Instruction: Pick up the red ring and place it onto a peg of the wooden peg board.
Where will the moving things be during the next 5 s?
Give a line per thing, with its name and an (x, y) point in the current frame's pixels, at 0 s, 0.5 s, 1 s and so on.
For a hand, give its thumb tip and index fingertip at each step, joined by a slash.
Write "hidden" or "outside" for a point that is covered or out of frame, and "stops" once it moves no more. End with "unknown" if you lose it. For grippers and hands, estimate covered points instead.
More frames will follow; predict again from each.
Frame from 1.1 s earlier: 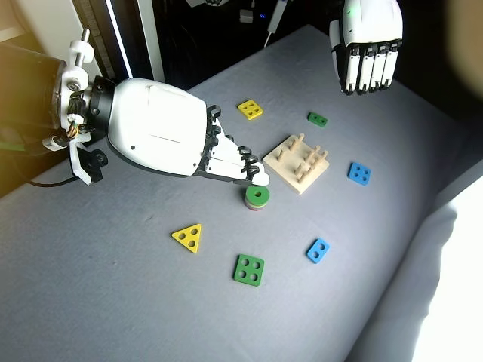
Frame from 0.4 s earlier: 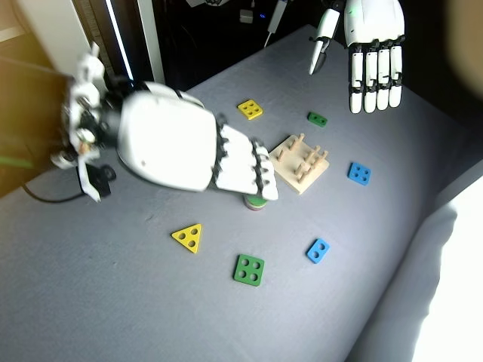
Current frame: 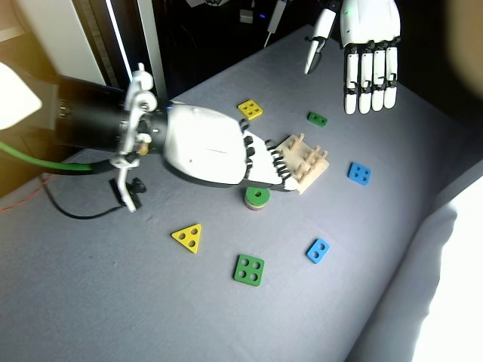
left robot hand: (223, 140)/(269, 146) (234, 160)/(276, 161) (248, 177)/(296, 181) (253, 191)/(297, 194) (251, 193)/(291, 193) (247, 194)/(284, 194) (247, 197)/(281, 196) (247, 199)/(275, 198) (247, 198)/(270, 197) (247, 198)/(269, 197) (259, 180)/(281, 178)

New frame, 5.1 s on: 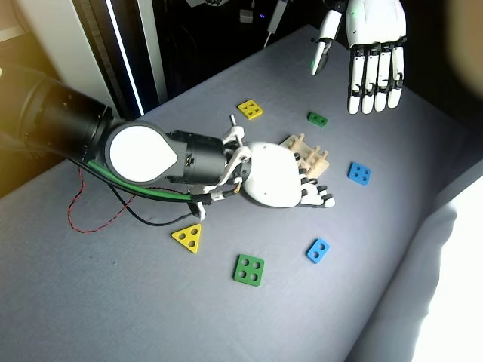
left robot hand: (262, 176)/(284, 174) (286, 147)/(308, 143) (280, 147)/(301, 142) (275, 147)/(296, 142) (273, 147)/(294, 142) (272, 147)/(293, 143) (272, 148)/(293, 145) (273, 148)/(296, 144) (273, 147)/(304, 138) (271, 142)/(319, 127) (270, 139)/(329, 121)

